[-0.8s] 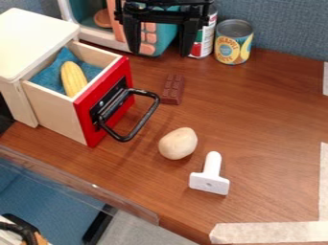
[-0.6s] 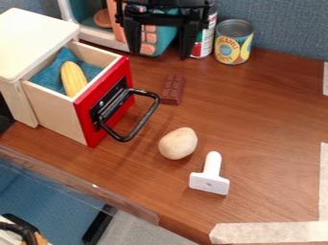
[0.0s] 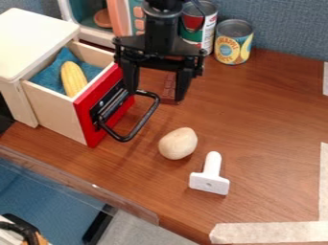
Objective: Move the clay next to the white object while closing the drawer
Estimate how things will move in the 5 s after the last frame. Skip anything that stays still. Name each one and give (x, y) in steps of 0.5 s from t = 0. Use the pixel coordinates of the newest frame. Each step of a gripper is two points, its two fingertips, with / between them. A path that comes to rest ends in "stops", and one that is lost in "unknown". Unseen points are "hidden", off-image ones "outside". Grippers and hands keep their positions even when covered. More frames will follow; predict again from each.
beige clay lump: (178, 143) (178, 143) (178, 143) (178, 143) (170, 140) (152, 132) (133, 124) (118, 119) (114, 122) (125, 130) (148, 137)
red-fronted wooden drawer: (78, 91) (78, 91) (78, 91) (78, 91) (73, 89) (60, 83) (46, 78) (36, 73) stops
black robot gripper: (132, 94)/(178, 101) (133, 113)/(177, 118) (137, 125)/(179, 129) (143, 135)/(183, 137) (142, 136)/(180, 136) (128, 131)/(165, 130) (113, 126)/(150, 124) (100, 123)/(136, 121) (97, 127)/(134, 126) (108, 136)/(145, 136) (131, 143)/(168, 145)

